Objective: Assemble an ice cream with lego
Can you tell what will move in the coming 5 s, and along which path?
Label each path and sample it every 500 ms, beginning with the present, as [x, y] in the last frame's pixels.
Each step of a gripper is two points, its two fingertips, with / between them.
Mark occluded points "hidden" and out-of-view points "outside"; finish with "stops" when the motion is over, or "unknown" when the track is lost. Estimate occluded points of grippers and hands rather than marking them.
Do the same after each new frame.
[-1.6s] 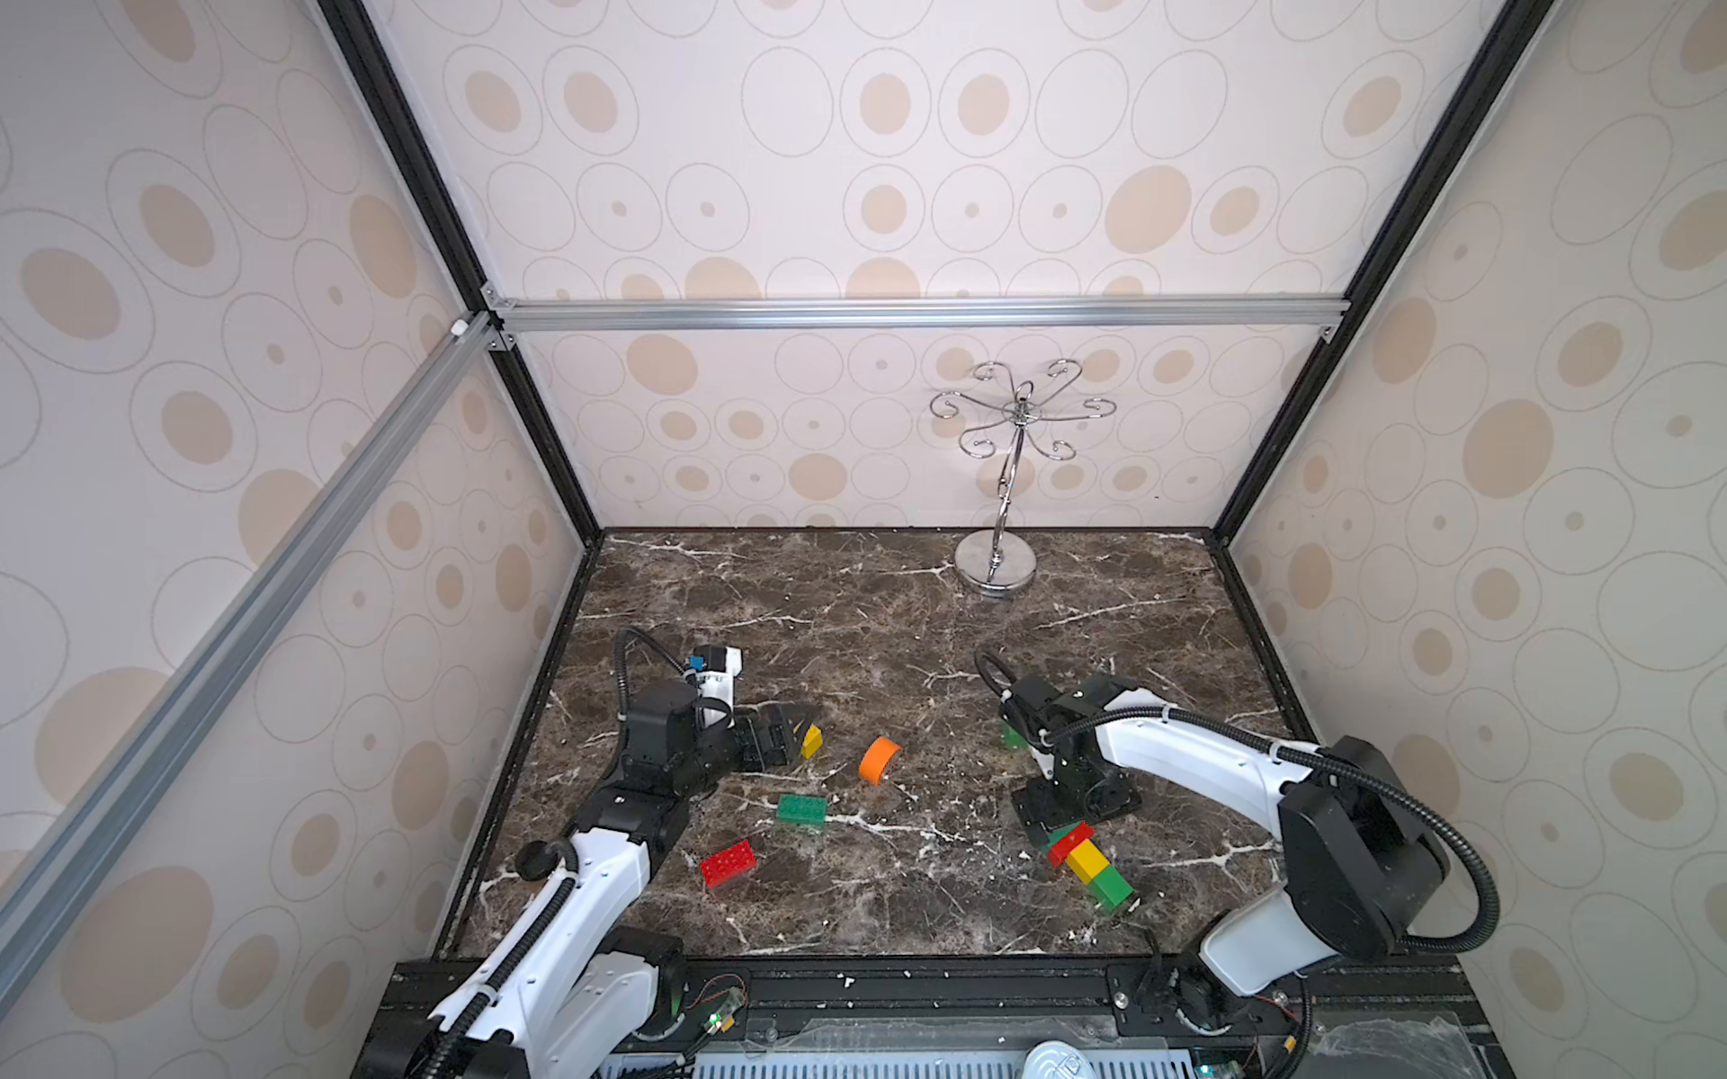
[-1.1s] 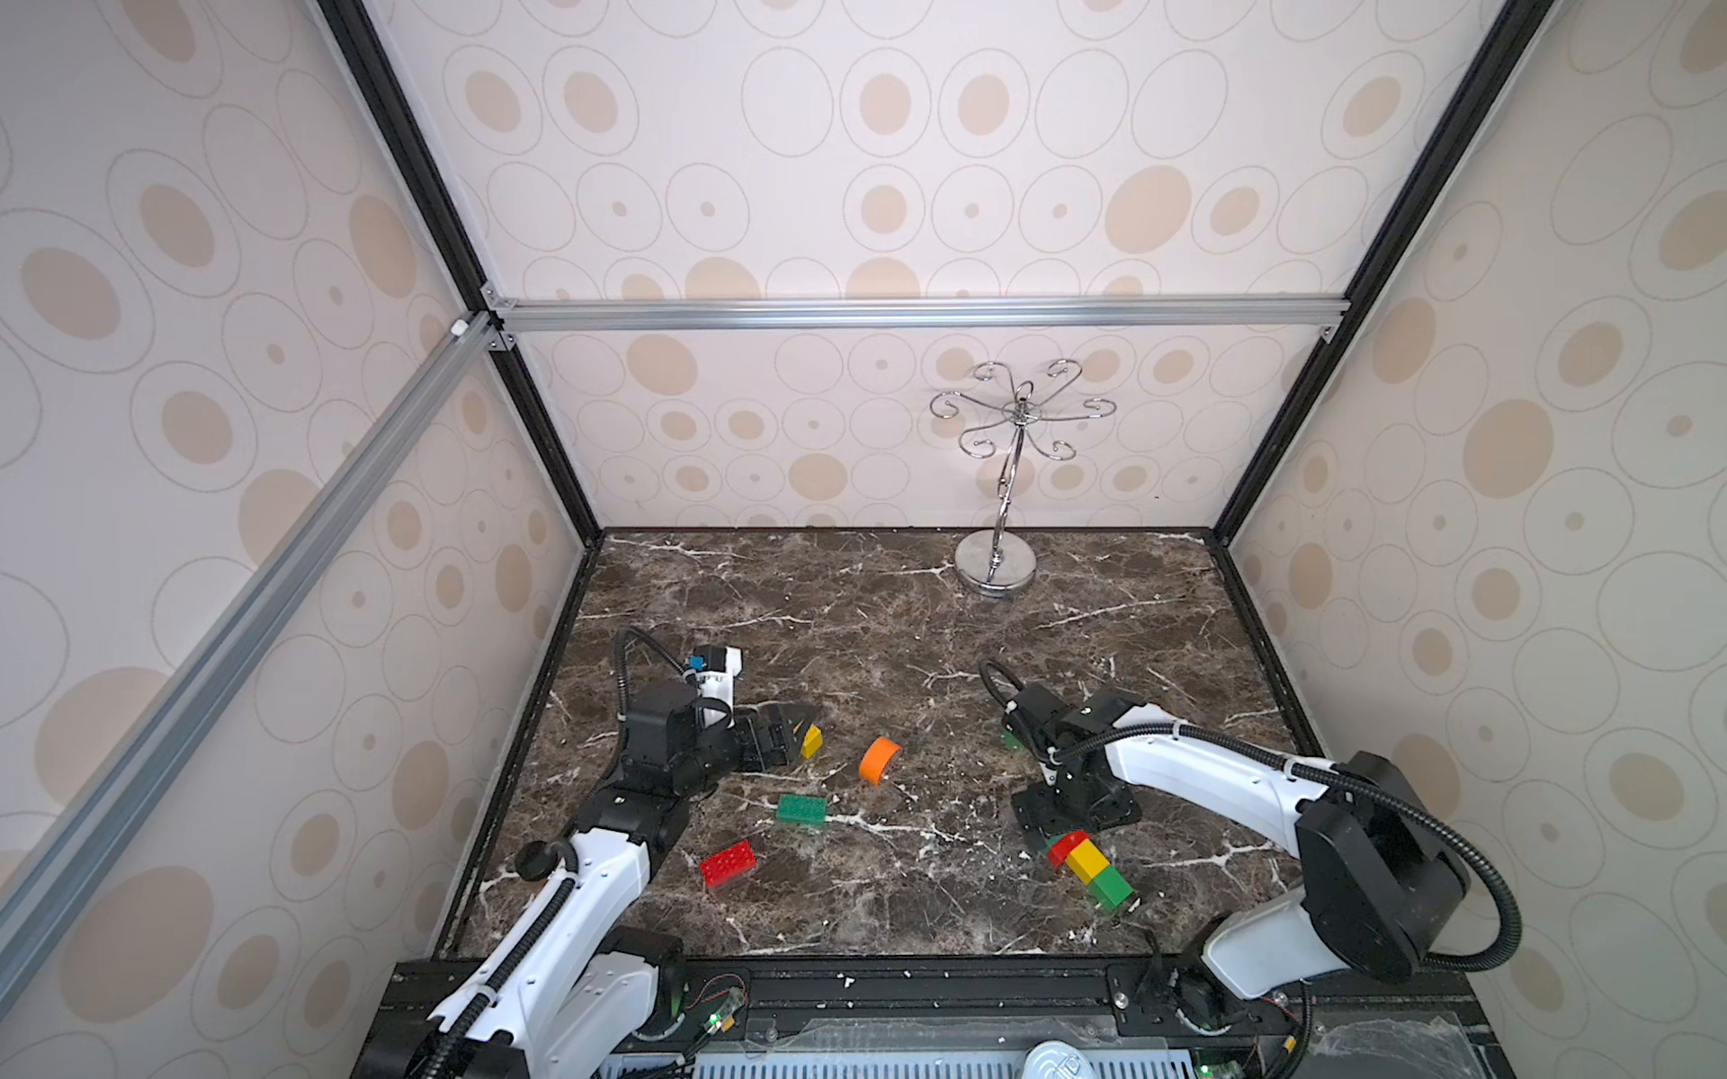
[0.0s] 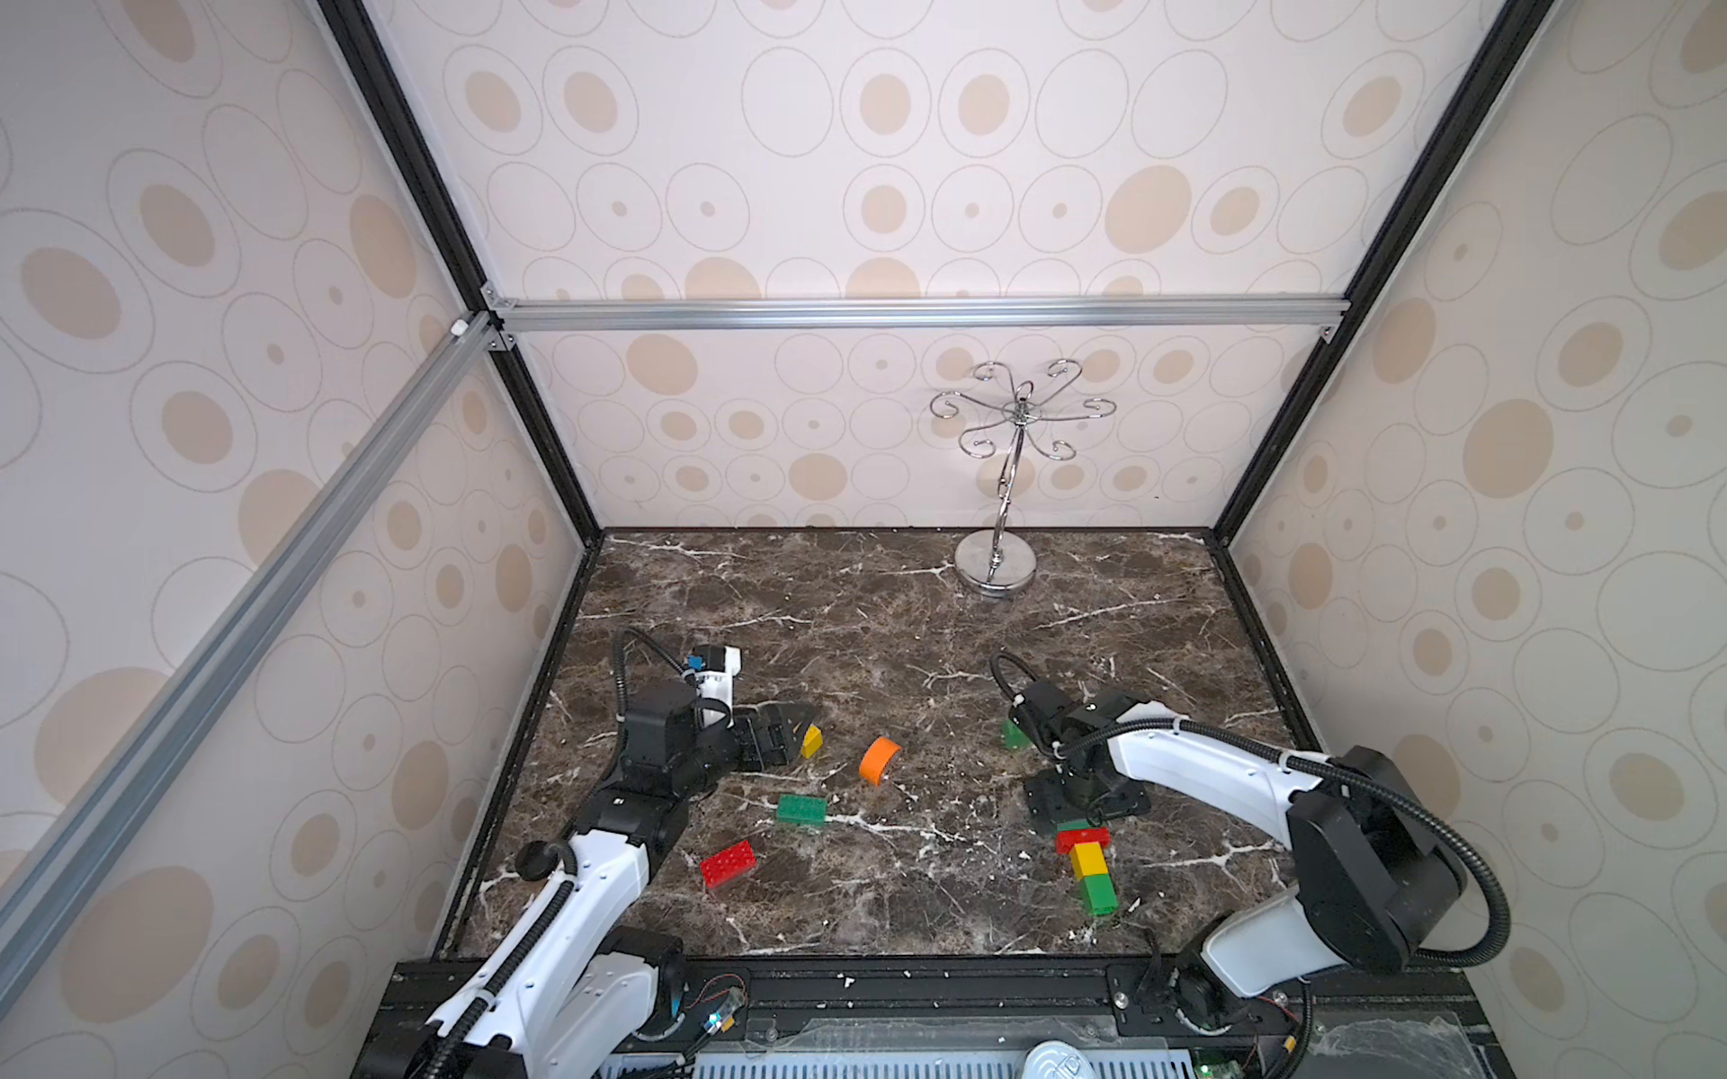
small green square brick: [1017, 736] hidden hidden hidden [1017, 736] [1016, 738] [1008, 749] [990, 774] [963, 806] stops
robot's right gripper: [1048, 820]/[1117, 809] [999, 784]/[1066, 771] [952, 771]/[1017, 758] [981, 737]/[1037, 730] [994, 728]/[1035, 724] [998, 726]/[1028, 722] [1002, 730]/[1020, 727] [975, 772]/[994, 770] [948, 801]/[968, 800] [940, 807]/[960, 806] [927, 804]/[967, 804]

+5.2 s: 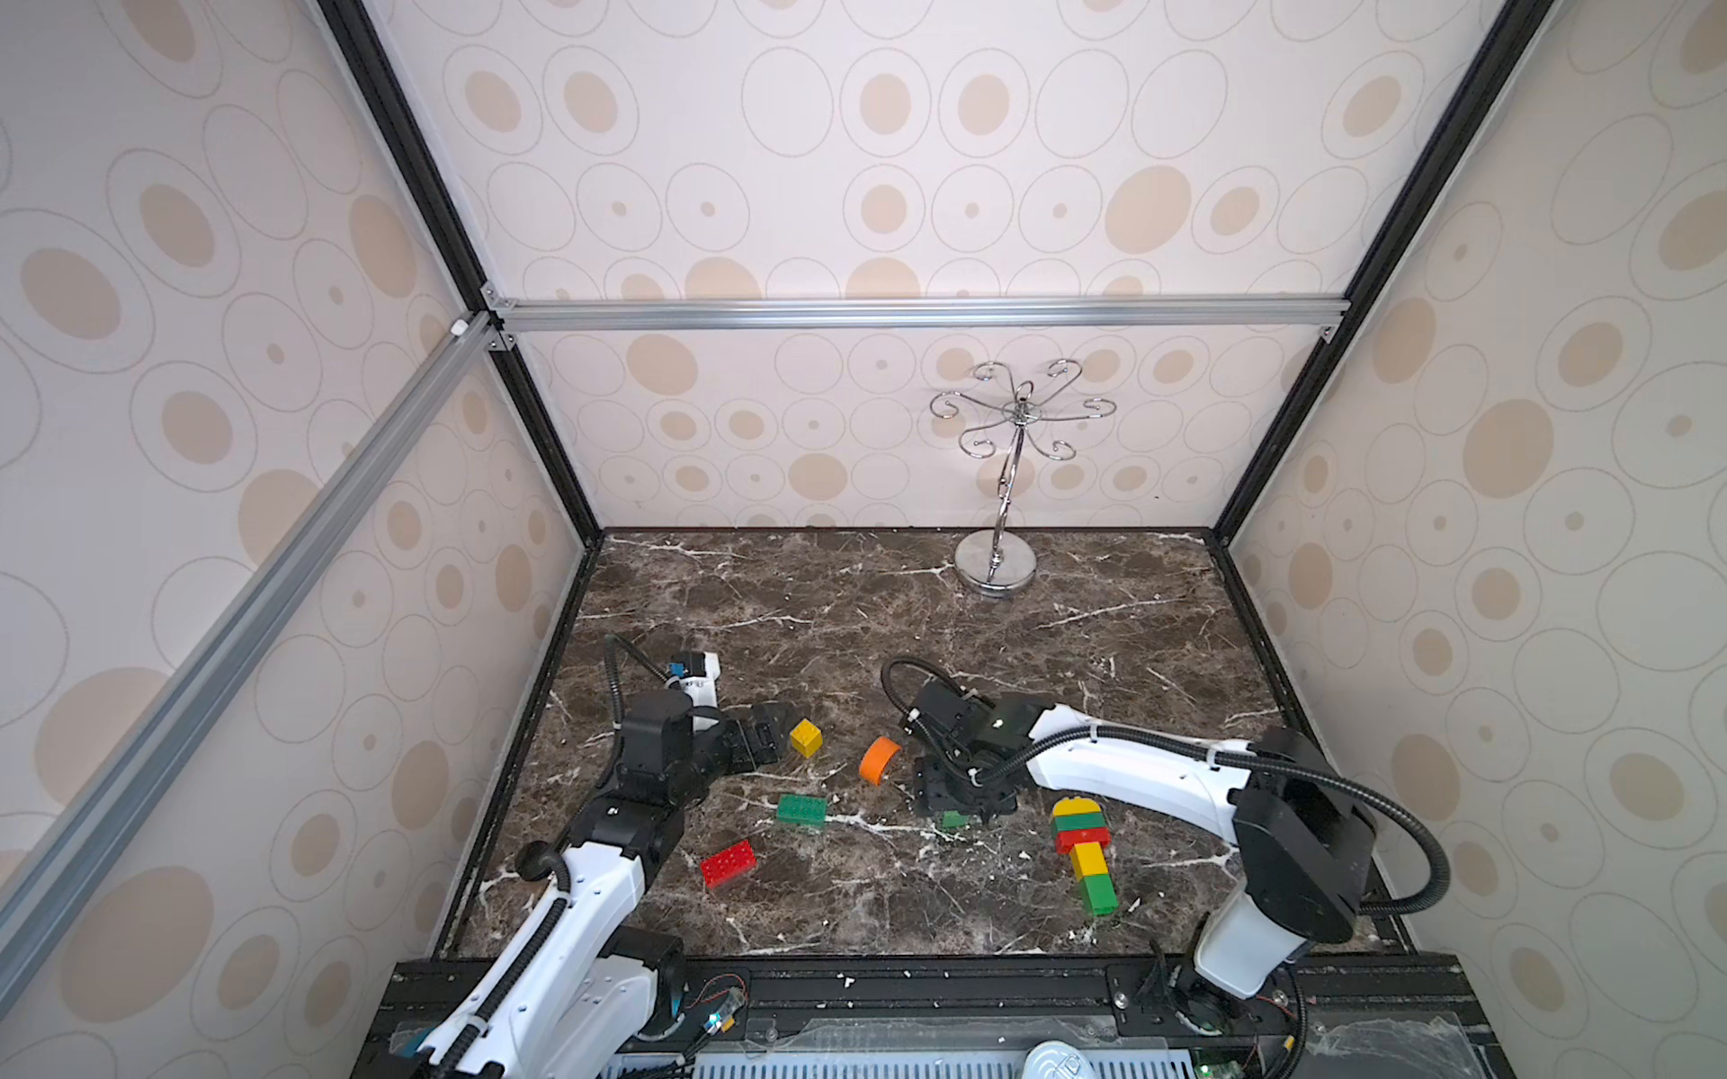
small yellow square brick: [807, 739] [807, 739] [807, 739] [807, 739] [807, 739] [825, 745] [879, 762] [934, 780] [954, 797] stops
robot's left gripper: [731, 718]/[790, 708] [763, 727]/[820, 711] [786, 731]/[823, 706] [790, 741]/[825, 717] [794, 744]/[821, 726] [800, 741]/[819, 729] [843, 729]/[865, 721] [920, 776]/[944, 771] [943, 794]/[967, 789] stops
robot's right gripper: [920, 796]/[974, 797] [962, 764]/[1023, 763] [1009, 749]/[1071, 749] [1022, 753]/[1086, 753] [1025, 754]/[1090, 754] [1027, 758]/[1093, 759] [1033, 767]/[1098, 771] [1043, 768]/[1104, 778] [1056, 769]/[1116, 781] stops

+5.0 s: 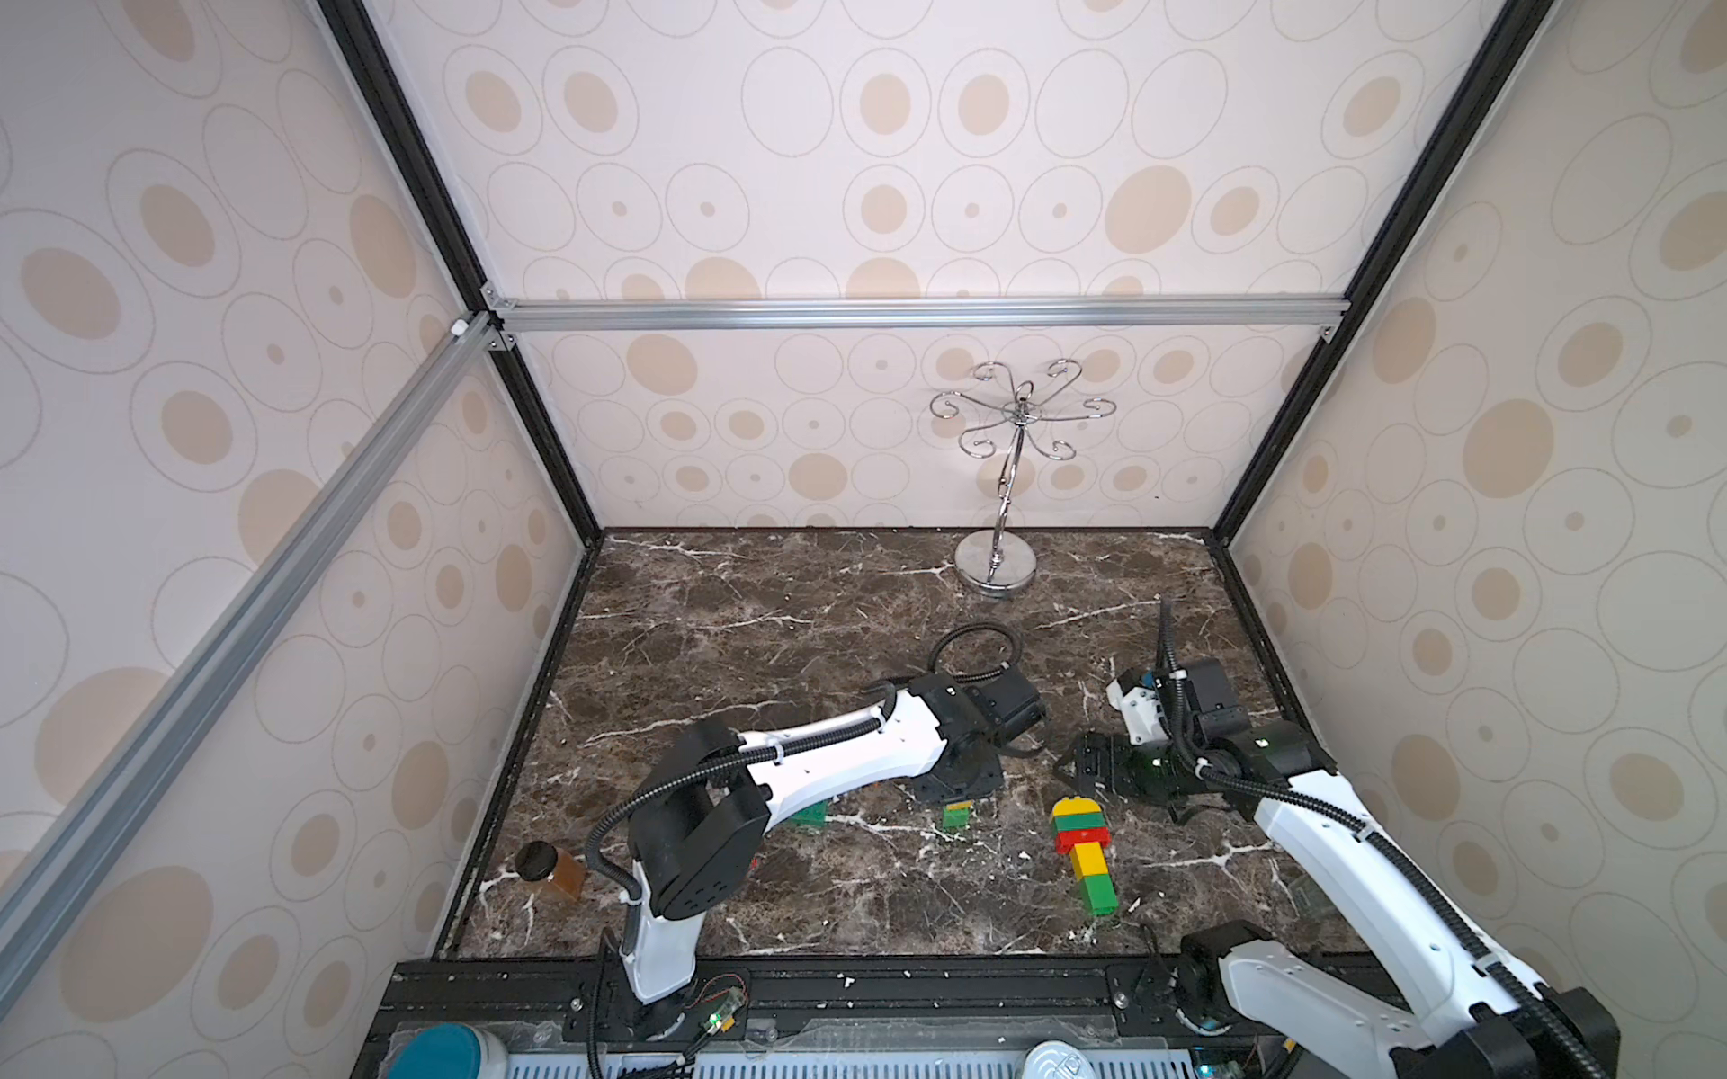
small green square brick: [953, 812] [953, 812] [953, 812] [953, 812] [953, 815] [941, 816] [927, 815] [924, 815] [920, 815] [905, 815] [900, 817]
small yellow square brick: [958, 796] [958, 798] [958, 798] [955, 798] [953, 798] [941, 801] [927, 801] [924, 801] [923, 801] hidden [900, 801]
robot's left gripper: [945, 788]/[969, 784] [944, 793]/[968, 788] [945, 791]/[969, 788] [943, 791]/[967, 789] [941, 794]/[965, 792] [927, 794]/[951, 792] [908, 793]/[932, 792] [908, 795]/[932, 795] [910, 792]/[934, 793] [878, 812]/[918, 814] [888, 797]/[934, 795]

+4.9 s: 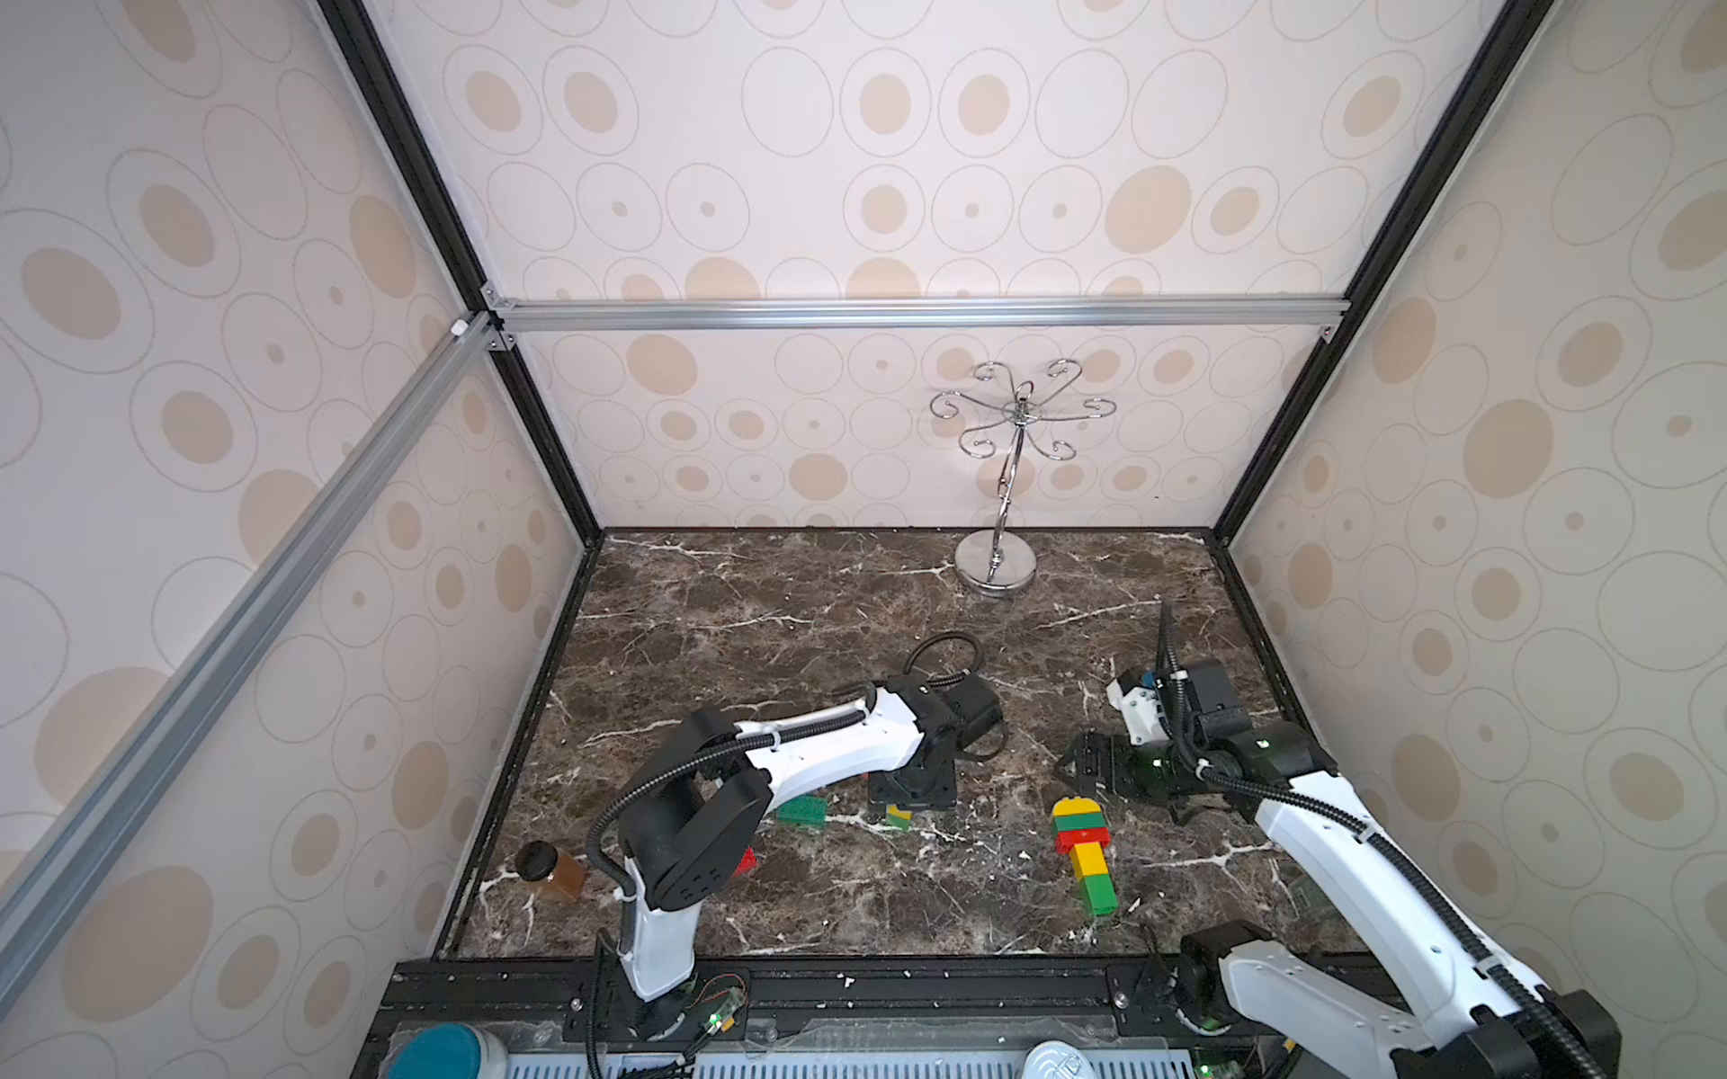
robot's left gripper: [884, 801]/[930, 800] [886, 802]/[934, 797] [865, 781]/[941, 773] [788, 767]/[865, 763] [765, 788]/[837, 790] [766, 801]/[830, 805] stops

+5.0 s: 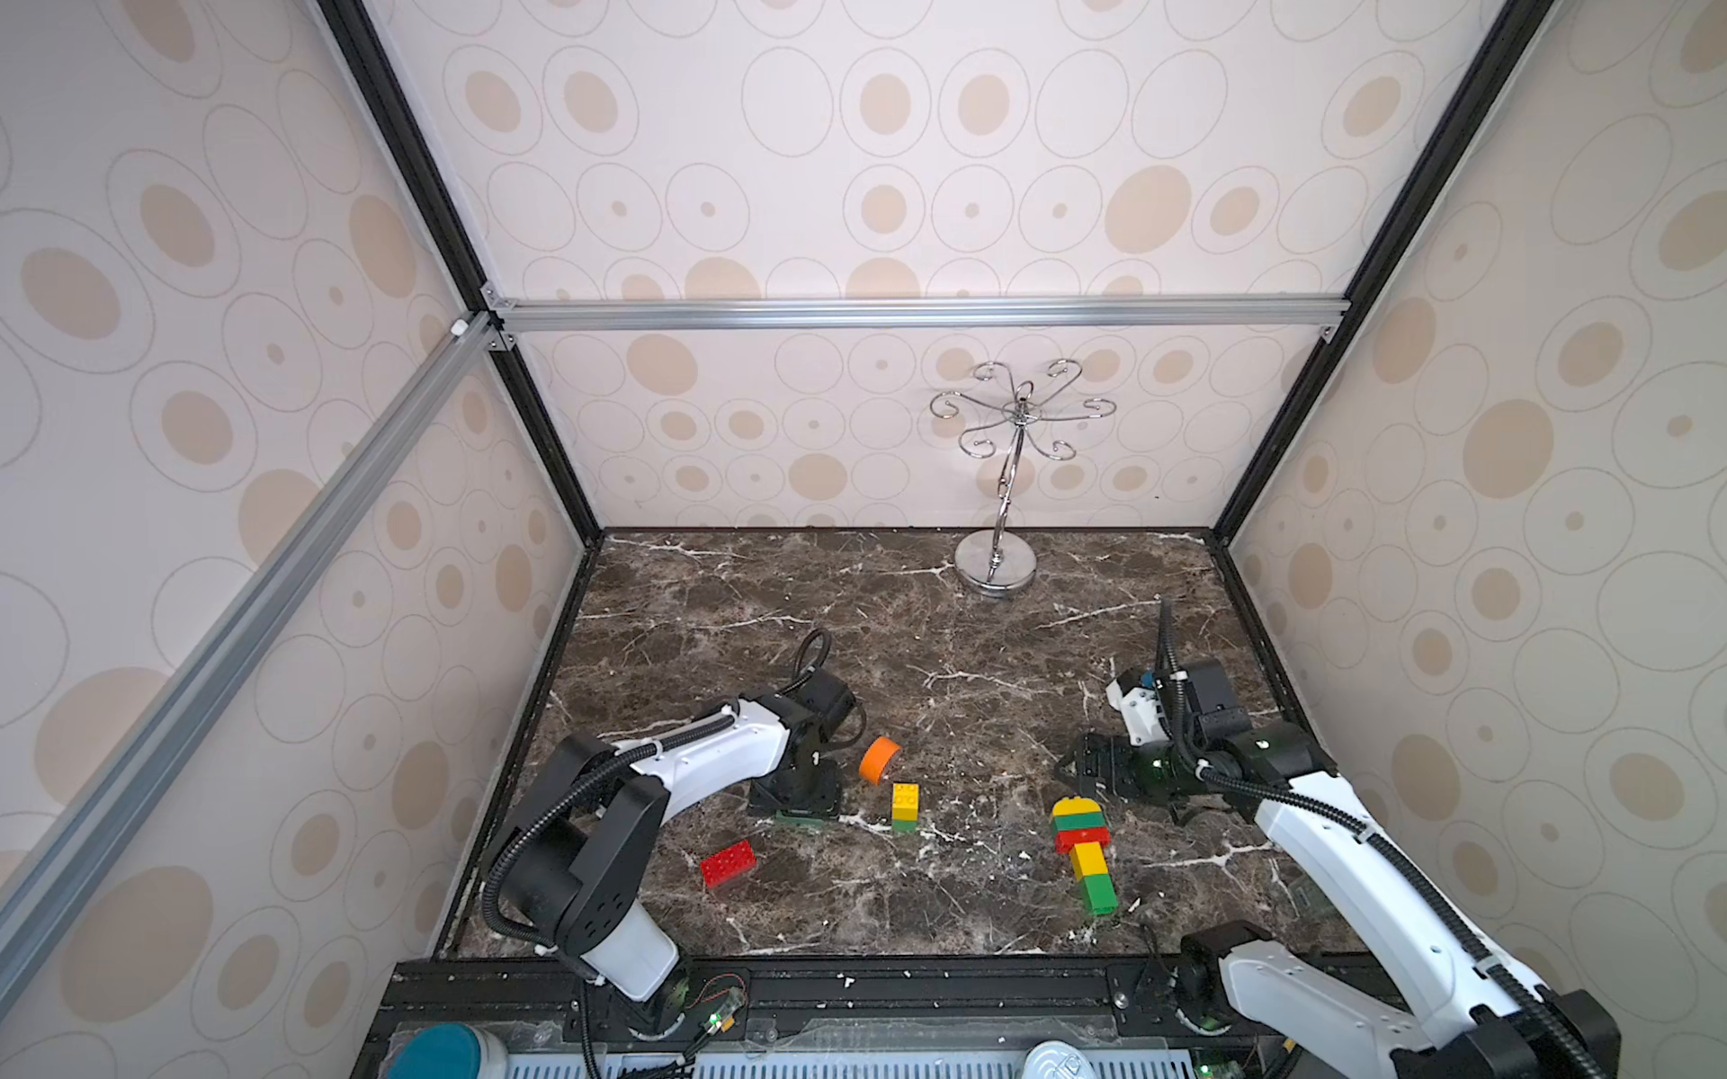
long dark green brick: [802, 812] [799, 812] [818, 777] [879, 780] [896, 786] stops
robot's left gripper: [776, 809]/[827, 812] [781, 807]/[825, 809] [796, 776]/[843, 774] [878, 775]/[927, 776] [878, 787]/[927, 789] [881, 791]/[930, 794] [883, 793]/[931, 797] [887, 787]/[935, 791] stops

